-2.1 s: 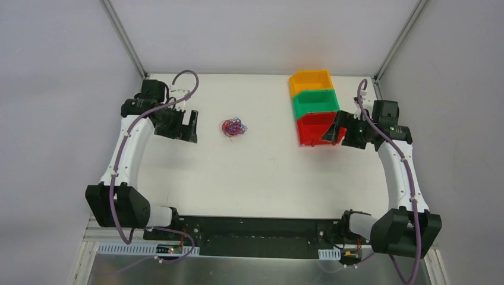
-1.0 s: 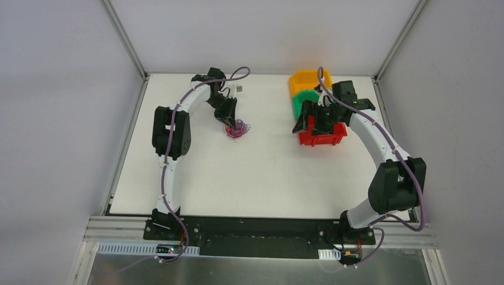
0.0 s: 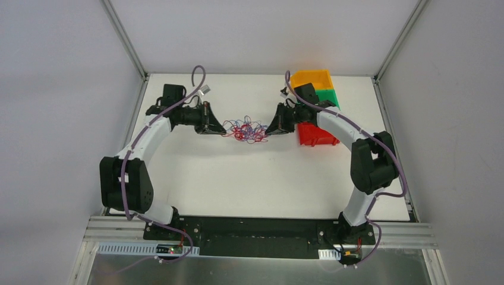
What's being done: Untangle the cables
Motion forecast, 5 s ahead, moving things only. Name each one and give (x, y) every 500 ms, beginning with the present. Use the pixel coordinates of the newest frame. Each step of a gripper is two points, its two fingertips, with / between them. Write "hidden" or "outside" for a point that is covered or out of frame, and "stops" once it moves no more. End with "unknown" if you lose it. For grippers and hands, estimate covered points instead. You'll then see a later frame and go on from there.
tangle of red, pink and blue cables: (245, 132) (237, 123) (221, 124) (231, 148) (229, 151) (225, 150) (208, 152) (201, 154) (196, 156) stops
blue cable: (248, 129) (272, 123) (279, 122) (254, 136) (248, 131) (241, 127) (242, 123) (246, 116) (264, 110) (282, 109) (250, 138)
blue cable: (247, 130) (270, 123) (276, 123) (252, 139) (246, 135) (236, 131) (213, 140) (202, 144) (187, 153) (180, 158) (180, 158)
robot's left gripper: (226, 131)/(226, 131) (167, 116)/(168, 116) (152, 129)/(153, 129) (185, 131)/(199, 129) (237, 131)/(248, 136) (219, 136)/(219, 135) (176, 156)/(177, 156) (162, 161)/(163, 161) (142, 171)/(142, 170) (148, 151)/(159, 150) (211, 118)/(222, 133)
robot's right gripper: (267, 133)/(267, 133) (289, 126)/(289, 126) (297, 123)/(297, 123) (262, 131)/(262, 131) (252, 127)/(252, 127) (263, 118)/(263, 118) (285, 104)/(285, 104) (288, 96)/(288, 96) (302, 83)/(302, 83) (281, 92)/(281, 92) (257, 105)/(257, 105)

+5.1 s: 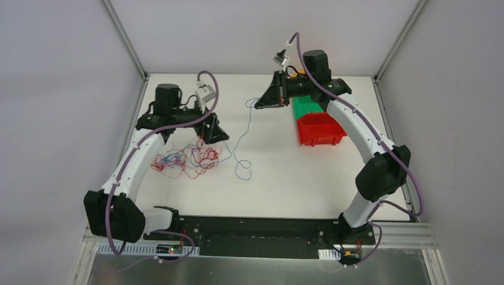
blue cable: (245, 142) (245, 127) (243, 122) (244, 123) (247, 128) (248, 127) (245, 125) (242, 123) (250, 122) (250, 124) (247, 119)
robot's left gripper: (219, 121)/(229, 136) (241, 125)/(249, 133) (231, 114)/(232, 115) (234, 106)/(235, 106) (247, 112)/(247, 112) (247, 105)/(247, 105) (248, 98)/(248, 97) (247, 98)/(247, 98) (251, 101)/(252, 101) (252, 99)/(253, 98) (251, 95)/(251, 95)
robot's right gripper: (255, 106)/(255, 106) (252, 105)/(252, 105) (279, 117)/(279, 117) (278, 128)/(291, 123) (254, 109)/(264, 96) (245, 125)/(245, 125) (241, 128)/(246, 120) (252, 116)/(265, 100) (242, 107)/(255, 92) (237, 119)/(249, 107) (238, 112)/(249, 105)

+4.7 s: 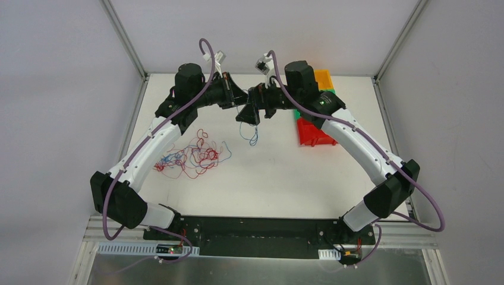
blue cable: (249, 124) (246, 113) (248, 111) (244, 113) (251, 109) (276, 92) (303, 67) (311, 71) (315, 80) stops
robot's left gripper: (252, 98)/(253, 98) (249, 93)/(250, 92) (244, 92)/(244, 92) (247, 91)/(247, 91) (249, 89)/(249, 89) (225, 93)/(237, 83) (207, 97)/(223, 93) (204, 105)/(222, 103) (200, 109)/(219, 110) (193, 138)/(206, 139) (174, 152)/(184, 154)
robot's right gripper: (236, 118)/(249, 108) (243, 112)/(249, 108) (249, 107)/(249, 107) (244, 113)/(252, 104) (244, 107)/(248, 103) (269, 93)/(269, 93) (307, 59)/(307, 59) (313, 56)/(314, 56) (312, 67)/(323, 67) (279, 101)/(289, 99) (248, 136)/(257, 134)

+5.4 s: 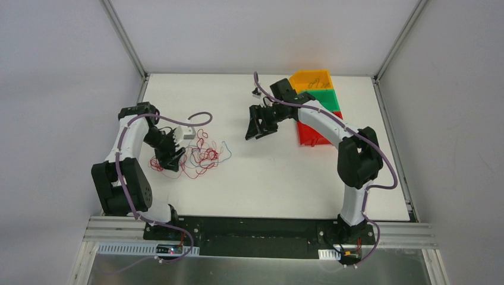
tangle of red, pink and blue cables: (193, 157) (193, 157) (201, 153) (205, 148) (208, 146) (212, 136) (214, 127) (214, 129) (213, 132) (210, 138) (206, 139)
blue cable: (180, 158) (180, 158) (194, 153) (204, 146) (211, 143) (219, 123) (224, 105) (224, 108) (223, 118) (213, 134) (200, 140)
robot's left gripper: (176, 157)/(179, 169) (190, 167)/(186, 177) (194, 153)/(194, 154) (211, 114)/(212, 114) (219, 107)/(219, 107) (216, 110)/(220, 113) (211, 114)/(220, 117) (187, 107)/(204, 121) (221, 89)/(233, 102) (207, 132)/(213, 135) (190, 140)/(194, 142)
robot's right gripper: (247, 138)/(255, 137) (258, 132)/(267, 132) (264, 129)/(273, 129) (244, 104)/(252, 93) (217, 113)/(222, 104) (215, 90)/(215, 90) (212, 56)/(212, 56) (214, 64)/(214, 64) (209, 67)/(209, 67) (216, 32)/(216, 32) (237, 14)/(237, 14)

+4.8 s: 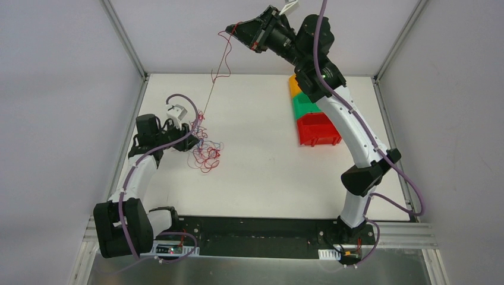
tangle of red, pink and blue cables: (207, 141) (204, 136) (204, 142) (218, 153) (221, 157) (222, 157) (224, 149) (248, 131) (241, 140) (226, 155) (221, 160)
blue cable: (202, 142) (195, 140) (190, 146) (203, 148) (209, 150) (210, 150) (213, 137) (236, 108) (229, 112) (218, 106) (240, 71)
robot's left gripper: (194, 137)/(198, 139) (181, 140)/(181, 140) (175, 146)/(176, 147) (200, 148)/(200, 149) (206, 146)/(206, 146) (206, 146)/(206, 146) (191, 151)/(191, 151) (186, 125)/(197, 133) (214, 94)/(226, 107) (231, 118)/(234, 120) (200, 142)/(202, 143)
robot's right gripper: (228, 27)/(228, 27) (259, 1)/(259, 1) (258, 49)/(258, 49) (260, 145)/(271, 141) (223, 146)/(230, 134) (219, 140)/(219, 139) (231, 105)/(231, 105) (237, 76)/(237, 76) (229, 83)/(229, 83) (220, 69)/(220, 69) (256, 17)/(256, 17)

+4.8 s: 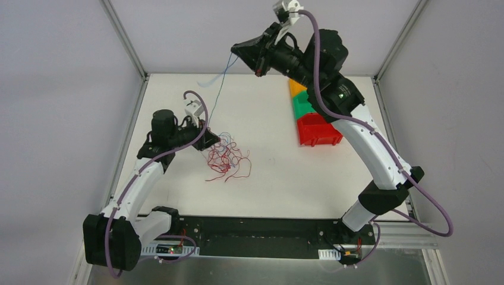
tangle of red, pink and blue cables: (226, 158) (215, 161) (211, 161) stops
blue cable: (218, 89) (268, 51) (289, 61) (295, 73) (316, 37) (314, 49) (312, 73) (311, 81) stops
robot's left gripper: (218, 136)/(220, 138) (186, 154)/(188, 155) (169, 139)/(181, 144) (172, 126)/(188, 133) (173, 126)/(189, 133) (174, 128)/(189, 134) (173, 128)/(189, 134) (173, 132)/(189, 137) (179, 139)/(194, 147) (197, 136)/(204, 140) (217, 135)/(221, 139)
robot's right gripper: (233, 46)/(233, 46) outside (297, 32)/(297, 32) (304, 42)/(304, 42) (327, 10)/(327, 10) (325, 22)/(325, 22) (324, 54)/(324, 54) (315, 74)/(320, 72) (307, 73)/(322, 69) (264, 119)/(275, 118) (242, 145)/(254, 148)

